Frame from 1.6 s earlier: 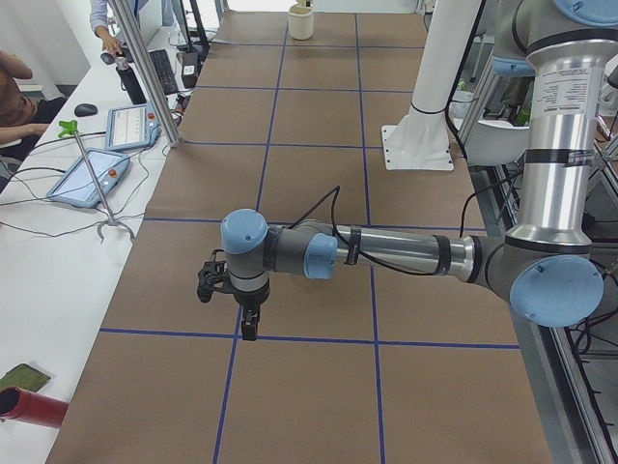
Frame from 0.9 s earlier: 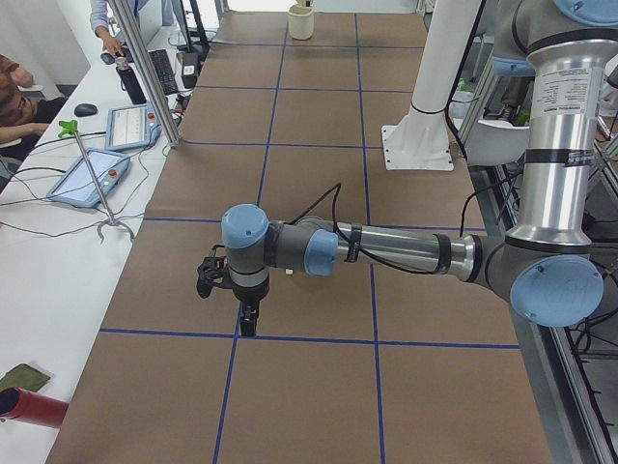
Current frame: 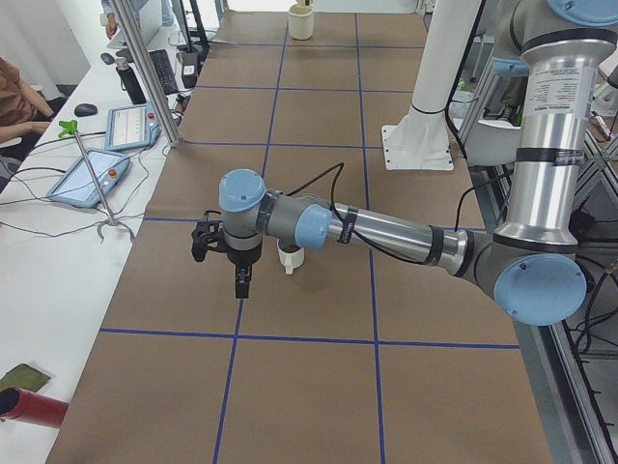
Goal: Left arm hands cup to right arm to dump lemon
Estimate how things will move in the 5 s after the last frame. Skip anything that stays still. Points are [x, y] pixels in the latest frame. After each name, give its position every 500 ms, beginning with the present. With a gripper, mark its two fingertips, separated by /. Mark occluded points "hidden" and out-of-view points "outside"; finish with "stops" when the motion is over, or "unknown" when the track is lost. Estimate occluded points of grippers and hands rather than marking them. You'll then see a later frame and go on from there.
white cup with handle: [291, 256] [291, 256] [291, 256] [291, 256] [291, 256] [291, 256] [291, 256] [293, 252] [295, 248] [285, 235] [272, 220]
robot's left gripper: [244, 294]/[247, 263] [273, 260]/[263, 234] [294, 251]/[279, 229] [305, 257]/[290, 236] [305, 265]/[290, 245] [303, 268]/[289, 249] [303, 265]/[293, 248] [301, 261]/[296, 255] [301, 249]/[301, 249] [297, 240]/[297, 239] [277, 221]/[276, 220]

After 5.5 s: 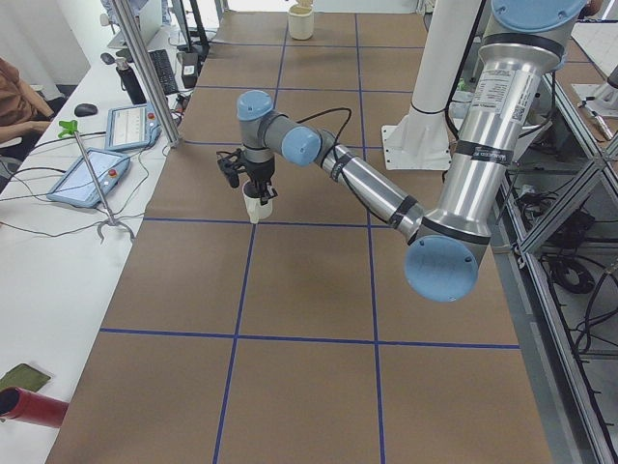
white cup with handle: [258, 204] [251, 172] [244, 141] [242, 115] [241, 92] [244, 86] [248, 80] [255, 83] [262, 86] [270, 87] [278, 86]
robot's left gripper: [264, 204]/[263, 203] [256, 178]/[255, 177] [249, 141]/[249, 140] [247, 112]/[247, 111] [246, 94]/[246, 93] [246, 88]/[245, 87] [251, 82]/[250, 81] [255, 85]/[255, 84] [264, 89]/[263, 89] [272, 91]/[272, 90] [279, 89]/[279, 89]
robot's right gripper: [287, 2]/outside [276, 12]/[270, 6] [265, 21]/[260, 15] [265, 28]/[257, 22] [264, 37]/[254, 29] [274, 56]/[260, 50] [287, 74]/[270, 70] [290, 78]/[273, 74] [292, 81]/[274, 77] stops

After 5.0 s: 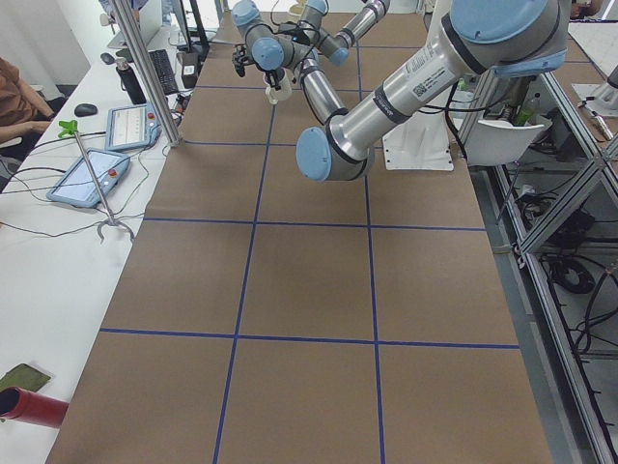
robot's left gripper: [279, 90]/[279, 89] [282, 85]/[281, 84] [282, 83]/[282, 82] [283, 82]/[283, 82] [285, 83]/[284, 81] [285, 87]/[282, 70] [284, 87]/[280, 68] [279, 87]/[275, 67] [277, 86]/[273, 67] [274, 85]/[270, 65] [270, 85]/[266, 66]
robot's right gripper: [292, 83]/[274, 79] [292, 84]/[275, 79] [293, 84]/[275, 80] [293, 85]/[276, 81] [292, 84]/[276, 81] [292, 84]/[276, 80] [291, 80]/[276, 77] [277, 60]/[265, 54] [270, 30]/[263, 22] [274, 15]/[271, 4] [278, 1]/outside

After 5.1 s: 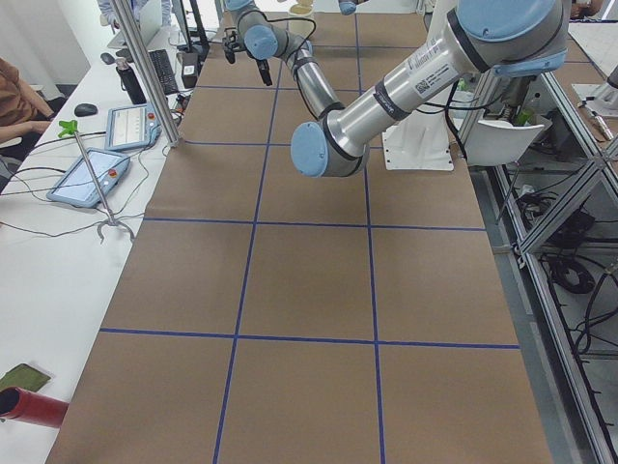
robot's left gripper: [270, 85]/[265, 65] [267, 88]/[262, 68] [263, 92]/[258, 72] [260, 92]/[255, 73] [256, 94]/[251, 74] [254, 95]/[249, 75] stops

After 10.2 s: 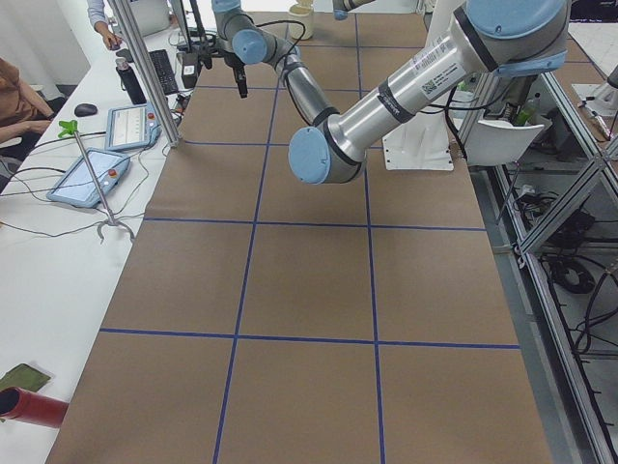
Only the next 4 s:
robot's left gripper: [244, 98]/[240, 78] [244, 98]/[240, 78] [244, 99]/[240, 79] [244, 101]/[240, 81] [244, 105]/[240, 85] [244, 106]/[240, 86] [244, 106]/[240, 86] [242, 108]/[238, 88] [238, 110]/[234, 89]
robot's right gripper: outside outside outside outside outside outside outside outside [262, 9]/[263, 8]

